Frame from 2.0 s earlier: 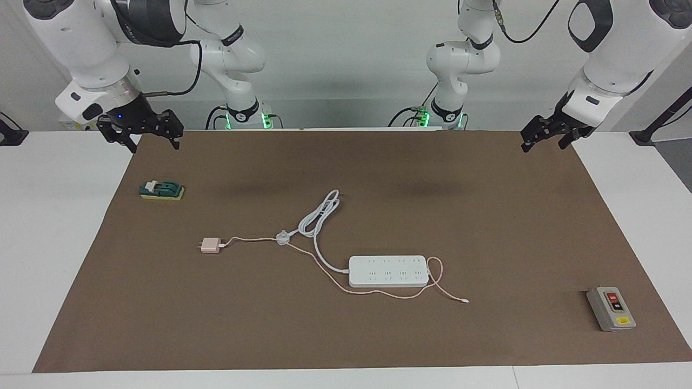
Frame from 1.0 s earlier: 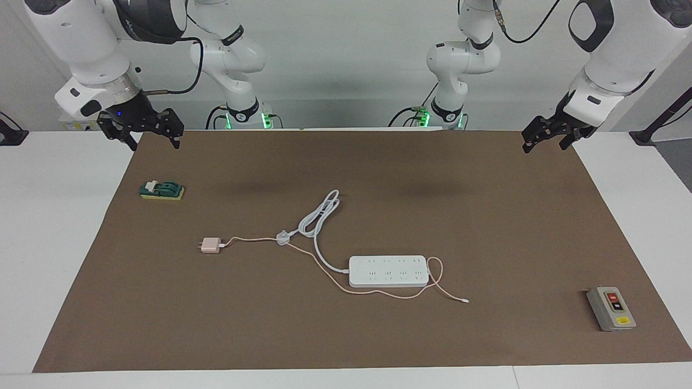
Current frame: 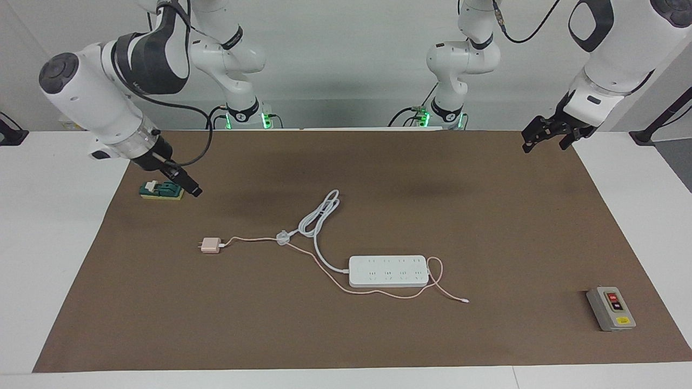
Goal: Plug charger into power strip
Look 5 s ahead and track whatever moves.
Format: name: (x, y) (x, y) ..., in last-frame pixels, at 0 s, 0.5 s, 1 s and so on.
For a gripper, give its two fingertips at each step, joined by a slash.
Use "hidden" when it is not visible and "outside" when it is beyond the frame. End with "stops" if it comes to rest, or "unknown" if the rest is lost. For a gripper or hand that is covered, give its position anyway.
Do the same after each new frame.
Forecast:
pink charger with cable: (211, 245) (211, 245) (211, 245) (211, 245) (211, 245) (212, 243) (215, 241) (237, 236) (302, 205) (331, 195) (355, 189)
robot's left gripper: (527, 149)/(561, 146) (524, 153)/(557, 152) (511, 156)/(535, 159) (498, 164)/(511, 172) (483, 161)/(485, 175) (476, 168)/(471, 184) (459, 169)/(450, 190) (435, 166)/(428, 188) (415, 166)/(410, 189) (382, 165)/(379, 187) (374, 170)/(371, 190)
robot's right gripper: (186, 194)/(195, 216) (200, 219)/(198, 245) (207, 232)/(202, 258) (208, 231)/(203, 256) (213, 232)/(209, 255) (214, 237)/(212, 251) (222, 238)/(221, 251) (245, 227)/(245, 242) (298, 202)/(299, 217) (342, 186)/(345, 200) (354, 183)/(356, 198)

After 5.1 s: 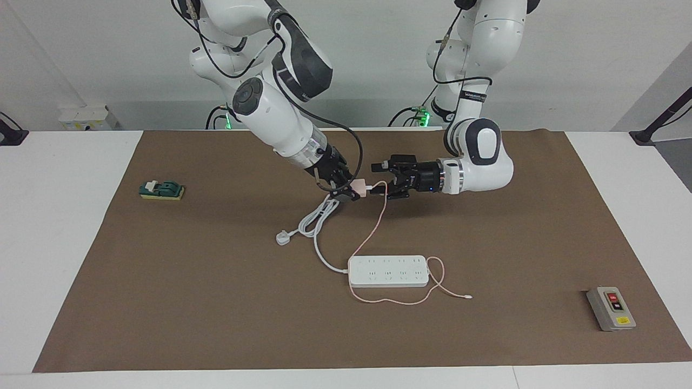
pink charger with cable: (358, 188) (359, 188) (361, 188) (363, 189) (367, 191) (391, 201) (437, 220) (516, 256) (558, 275) (514, 275) (455, 257)
robot's left gripper: (373, 171)/(371, 192) (372, 175)/(371, 196) (365, 176)/(365, 196) (359, 183)/(360, 191) (361, 185)/(361, 192) (386, 193)/(387, 201) (449, 223)/(455, 231) (509, 256)/(520, 264) (579, 272)/(589, 282) (508, 270)/(515, 280) (453, 252)/(460, 261)
robot's right gripper: (354, 183)/(357, 198) (353, 184)/(356, 198) (355, 183)/(358, 197) (355, 183)/(358, 197) (356, 184)/(359, 198) (354, 178)/(359, 204) (322, 183)/(325, 211) (260, 182)/(268, 209) (215, 181)/(236, 200) (176, 182)/(213, 188) (143, 170)/(185, 168)

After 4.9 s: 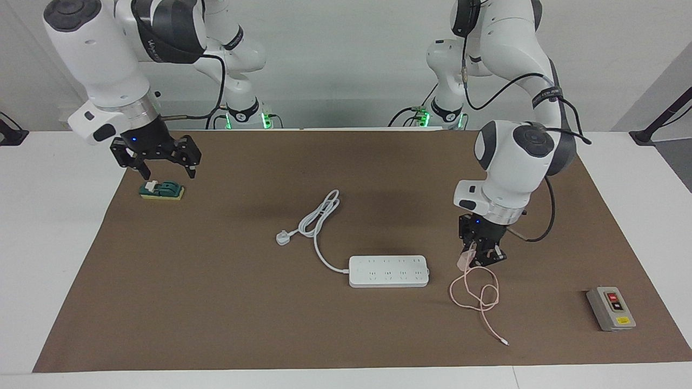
pink charger with cable: (466, 259) (433, 256) (422, 259) (419, 259) stops
robot's left gripper: (466, 255)/(473, 264) (431, 252)/(437, 261) (420, 256)/(426, 265) stops
robot's right gripper: (151, 177)/(192, 176) (142, 155)/(183, 153) stops

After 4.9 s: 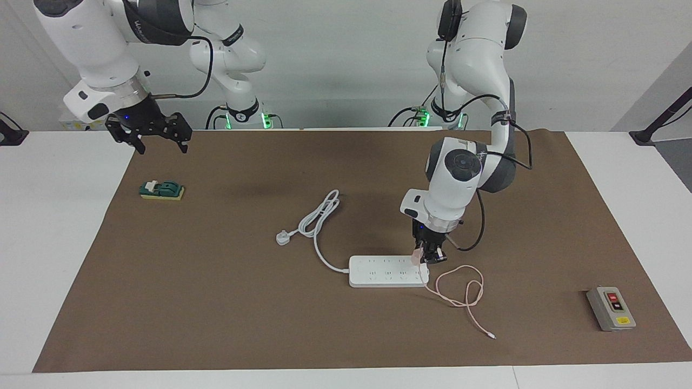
robot's left gripper: (418, 252)/(423, 261) (418, 250)/(422, 259) (419, 250)/(422, 259) (419, 250)/(422, 259) (418, 252)/(421, 261) (418, 252)/(421, 262) (418, 253)/(419, 263) (419, 253)/(419, 263) (418, 251)/(420, 280) (428, 251)/(432, 280) (449, 210)/(458, 241)

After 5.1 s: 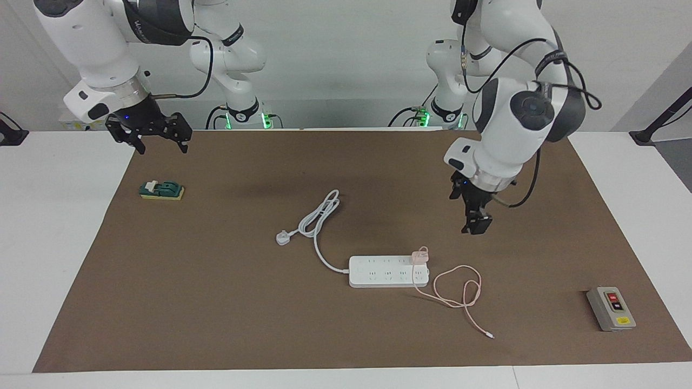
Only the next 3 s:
robot's left gripper: (454, 200)/(465, 231) (488, 131)/(515, 157) (526, 100)/(564, 110) (538, 92)/(574, 92) (529, 103)/(564, 103) (527, 137)/(560, 135) (530, 140)/(565, 139)

